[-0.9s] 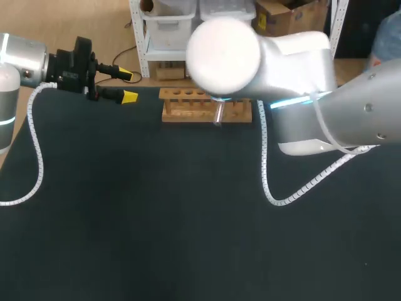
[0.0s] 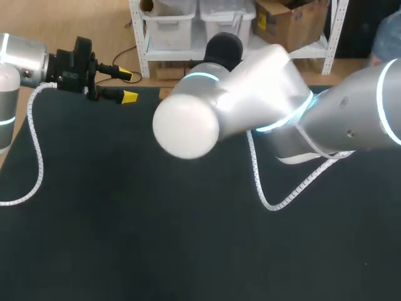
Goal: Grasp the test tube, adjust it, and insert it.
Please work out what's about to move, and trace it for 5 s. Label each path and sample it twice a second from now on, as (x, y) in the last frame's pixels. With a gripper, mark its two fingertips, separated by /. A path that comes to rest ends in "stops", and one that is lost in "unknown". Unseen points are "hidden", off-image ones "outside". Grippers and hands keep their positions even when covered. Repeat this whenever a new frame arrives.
clear glass test tube: (227, 54) (227, 51) (232, 50) (231, 51) (231, 54) (229, 59) (227, 65) (225, 71) (224, 76) (221, 80) (222, 82)
robot's right gripper: (227, 59)/(235, 62) (228, 55)/(236, 57) (232, 53)/(240, 54) (230, 54)/(238, 55) (229, 56)/(237, 57) (228, 63)/(235, 64) (226, 70)/(233, 72) (224, 79)/(231, 80) (223, 78)/(231, 80) (220, 79)/(231, 81) (211, 76)/(243, 85)

